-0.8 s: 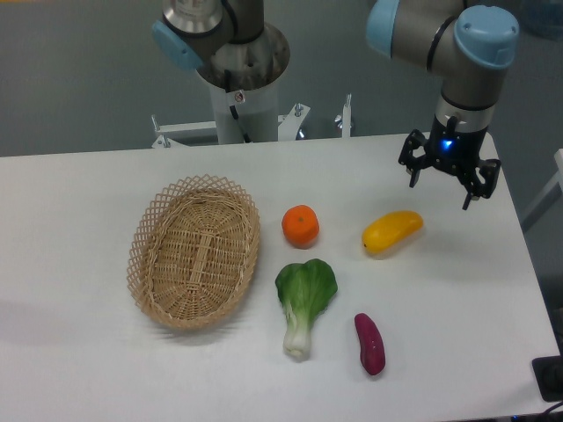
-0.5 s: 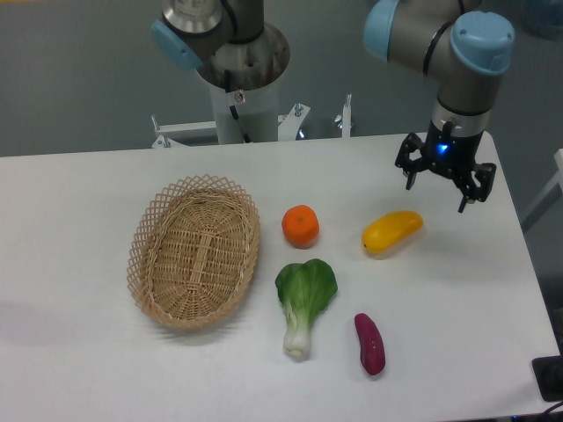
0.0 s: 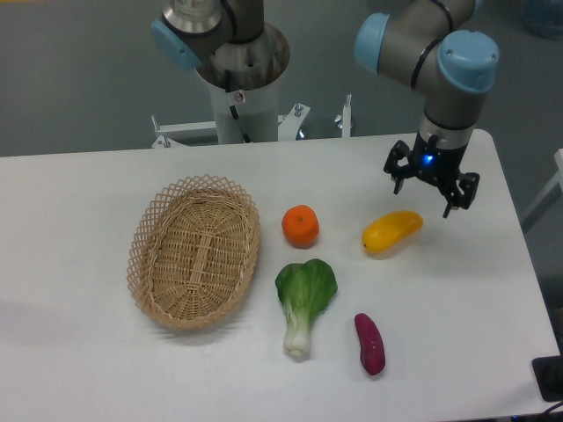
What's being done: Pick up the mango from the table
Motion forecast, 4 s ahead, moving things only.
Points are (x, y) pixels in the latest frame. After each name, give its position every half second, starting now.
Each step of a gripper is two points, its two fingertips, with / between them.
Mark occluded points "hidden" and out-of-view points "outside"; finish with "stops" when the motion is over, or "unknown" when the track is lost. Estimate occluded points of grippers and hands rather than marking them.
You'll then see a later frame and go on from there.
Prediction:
gripper: (444, 212)/(399, 191) (432, 220)/(390, 197) (418, 232)/(381, 207) (408, 240)/(373, 215) (401, 242)/(374, 223) (401, 239)/(382, 227) (410, 244)/(389, 234) (408, 260)/(383, 252) (407, 239)/(382, 231)

